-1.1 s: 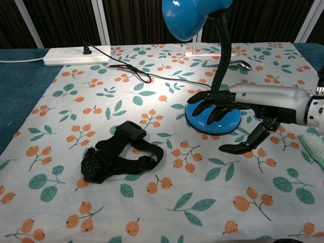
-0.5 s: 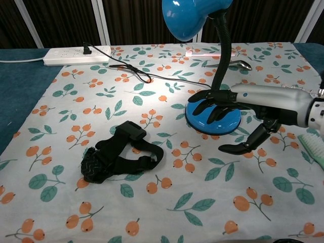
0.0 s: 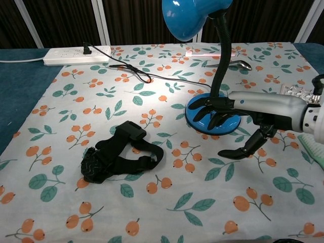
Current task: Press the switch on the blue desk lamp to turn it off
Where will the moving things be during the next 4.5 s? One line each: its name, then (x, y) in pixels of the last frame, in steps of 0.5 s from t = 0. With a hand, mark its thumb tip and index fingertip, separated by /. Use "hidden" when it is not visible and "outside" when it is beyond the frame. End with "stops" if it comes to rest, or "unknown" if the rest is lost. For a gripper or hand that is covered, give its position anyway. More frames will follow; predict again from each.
five-fingered robot hand: (219, 153)/(189, 107) (235, 139)/(207, 98) (247, 131)/(221, 101) (243, 133)/(219, 109) (237, 136)/(213, 115) (236, 139)/(212, 116) (238, 139)/(214, 116) (247, 132)/(222, 105) (274, 109)/(249, 67) outside

